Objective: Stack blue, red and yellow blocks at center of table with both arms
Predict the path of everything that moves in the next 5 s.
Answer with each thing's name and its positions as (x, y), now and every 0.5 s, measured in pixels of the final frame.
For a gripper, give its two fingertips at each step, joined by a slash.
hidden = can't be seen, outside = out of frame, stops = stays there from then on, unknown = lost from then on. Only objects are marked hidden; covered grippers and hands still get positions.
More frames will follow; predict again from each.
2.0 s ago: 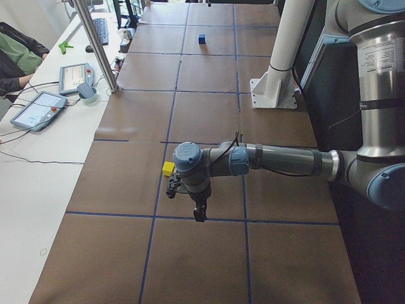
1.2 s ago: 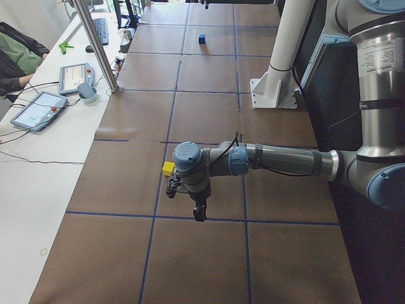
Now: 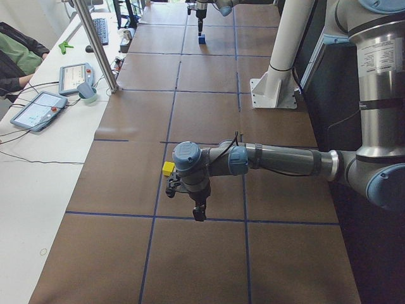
blue block: (202, 39) (202, 39) (200, 39) (198, 39) (195, 57) (194, 74) (196, 86) (197, 89) stops
robot's left gripper: (204, 218)/(208, 197) (204, 218)/(208, 197) (204, 218)/(208, 197) (204, 218)/(208, 196) (203, 217)/(207, 196) (203, 217)/(207, 195) (203, 217)/(207, 195) (203, 217)/(207, 195) (203, 217)/(207, 195) (201, 211)/(206, 191) (182, 193)/(190, 174)
robot's right gripper: (201, 39)/(200, 33) (203, 42)/(202, 36) (204, 43)/(203, 40) (200, 44)/(199, 41) (195, 60)/(194, 56) (195, 83)/(196, 78) (198, 93)/(199, 88) (197, 94)/(198, 86) (190, 78)/(191, 70) (181, 46)/(180, 39) (189, 19)/(185, 13)

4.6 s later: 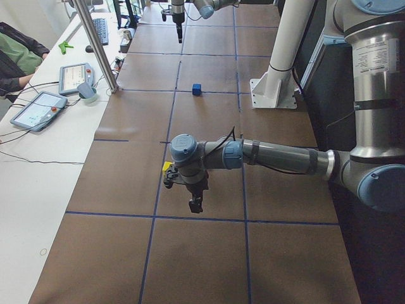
red block: hidden hidden (204, 158) (204, 158) (204, 158) (204, 158) (204, 158) (204, 155) (203, 142) (202, 129) (198, 106)
robot's left gripper: (199, 209)/(205, 189) (180, 192)/(189, 173) (176, 179)/(184, 161) (194, 162)/(193, 144) (207, 157)/(201, 143) (206, 157)/(200, 144) (203, 165)/(198, 152) (206, 165)/(202, 156) (209, 158)/(206, 150) (203, 127)/(201, 120) (195, 100)/(196, 94)
robot's right gripper: (181, 42)/(180, 35) (192, 16)/(187, 10) (208, 4)/outside (210, 4)/outside stops

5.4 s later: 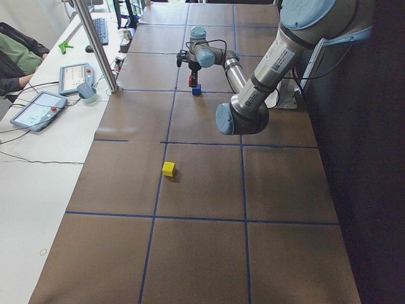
robot's left gripper: (193, 88)/(194, 82) (196, 87)/(196, 82) (199, 89)/(200, 83) (197, 88)/(198, 83) (195, 88)/(196, 83) (195, 88)/(196, 83) (195, 88)/(196, 83) (195, 88)/(196, 83) (194, 86)/(195, 78) (183, 97)/(187, 85) (174, 142)/(180, 129)

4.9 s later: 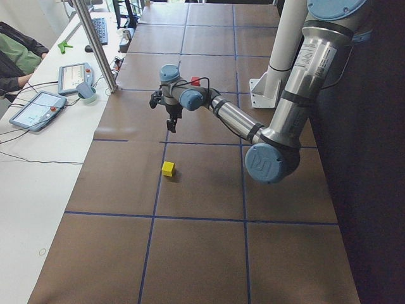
yellow block: (168, 168) (168, 168) (168, 168) (168, 168) (168, 168) (169, 167) (165, 143) (171, 119) (185, 95) (195, 76) (195, 76)
robot's left gripper: (175, 131)/(181, 118) (173, 166)/(179, 151) (172, 173)/(178, 159) (168, 175)/(173, 161) (166, 177)/(172, 163) (169, 176)/(174, 164) (167, 160)/(170, 152) (176, 115)/(178, 108) (193, 85)/(194, 79) (197, 82)/(197, 76) (197, 82)/(198, 77)

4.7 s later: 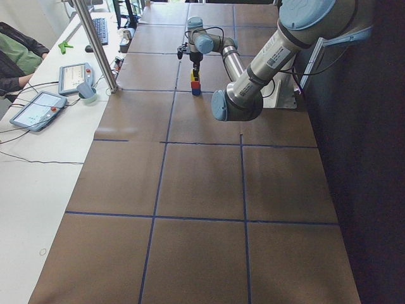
robot's left gripper: (197, 81)/(198, 76) (197, 82)/(198, 77) (197, 81)/(198, 76) (197, 82)/(198, 76) (195, 80)/(196, 71) (184, 82)/(186, 72) (166, 108)/(173, 97) (156, 147)/(166, 133) (169, 198)/(177, 179) (184, 217)/(189, 196) (186, 222)/(191, 200)

